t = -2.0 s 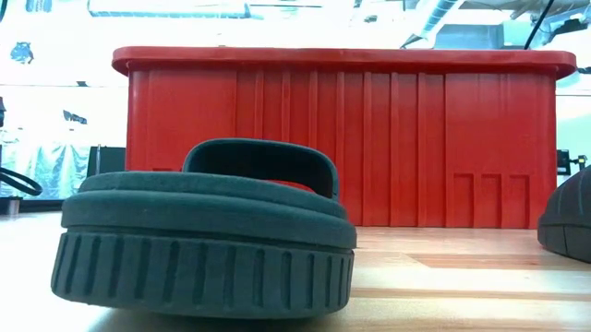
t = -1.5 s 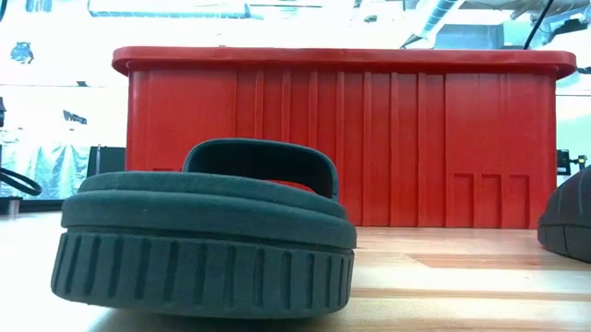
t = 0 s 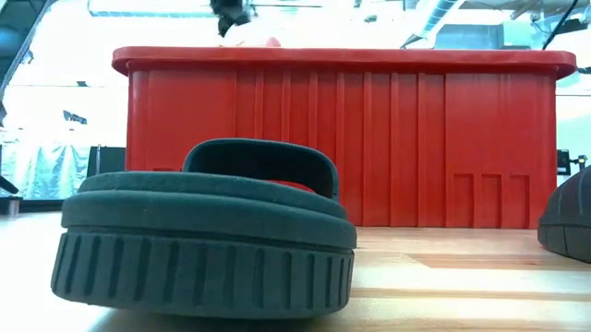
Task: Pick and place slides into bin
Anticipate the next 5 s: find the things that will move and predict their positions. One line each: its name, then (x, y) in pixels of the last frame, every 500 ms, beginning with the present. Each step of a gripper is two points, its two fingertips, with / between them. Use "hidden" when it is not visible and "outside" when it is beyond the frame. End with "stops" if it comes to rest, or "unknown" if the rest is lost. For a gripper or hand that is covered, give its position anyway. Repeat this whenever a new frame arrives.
robot's left gripper: (252, 29)/(252, 28) (246, 57)/(246, 56) (236, 82)/(236, 80) (247, 93)/(247, 92) (253, 111)/(253, 110) (245, 120)/(245, 118) (248, 120)/(248, 119) (248, 123)/(248, 122) (248, 141)/(247, 138) (250, 144)/(249, 142) (250, 145)/(249, 144)

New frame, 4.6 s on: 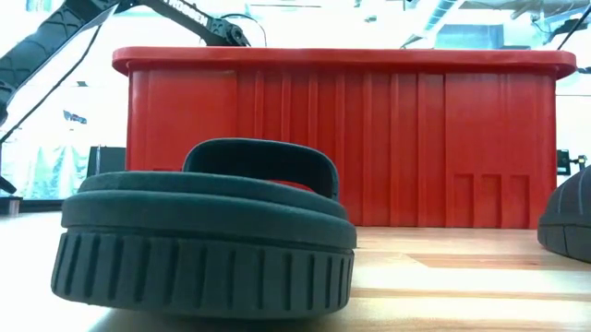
robot's left gripper: (251, 145)/(250, 143) (250, 145)/(249, 144) (251, 147)/(249, 144) (252, 148)/(250, 146) (253, 148)/(251, 147) (249, 145)/(248, 144) (259, 99)/(259, 92) outside outside outside outside

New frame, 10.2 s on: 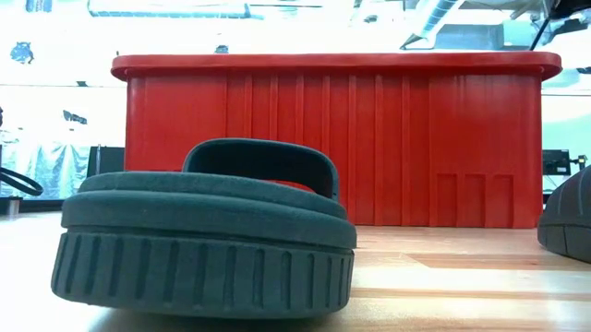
black slide sandal: (570, 215) (565, 213) (565, 217) (574, 201) (554, 109) (513, 42) (397, 9) (373, 17) (348, 25) (334, 41) (342, 78)
robot's right gripper: outside outside outside outside outside outside outside outside outside (338, 16)/(338, 16) (339, 62)/(339, 62)

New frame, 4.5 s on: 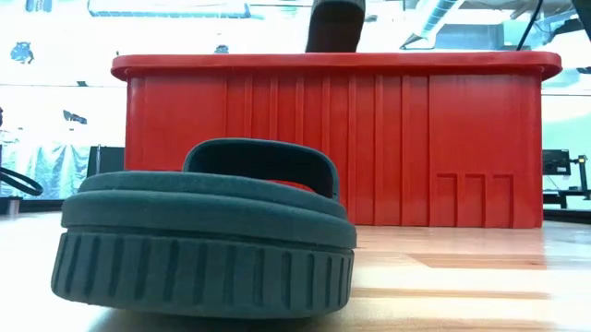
black slide sandal: (334, 41) (342, 78) (344, 82) (346, 74) (340, 71) (343, 66) (356, 62) (355, 83) hidden hidden hidden
robot's right gripper: (338, 16)/(338, 16) (339, 62)/(339, 62) (336, 93)/(336, 93) (343, 96)/(343, 96) (340, 77)/(340, 77) (340, 52)/(340, 52) (361, 50)/(361, 50) (344, 105)/(344, 105) (348, 130)/(348, 130) (349, 134)/(349, 134) (348, 161)/(348, 161)

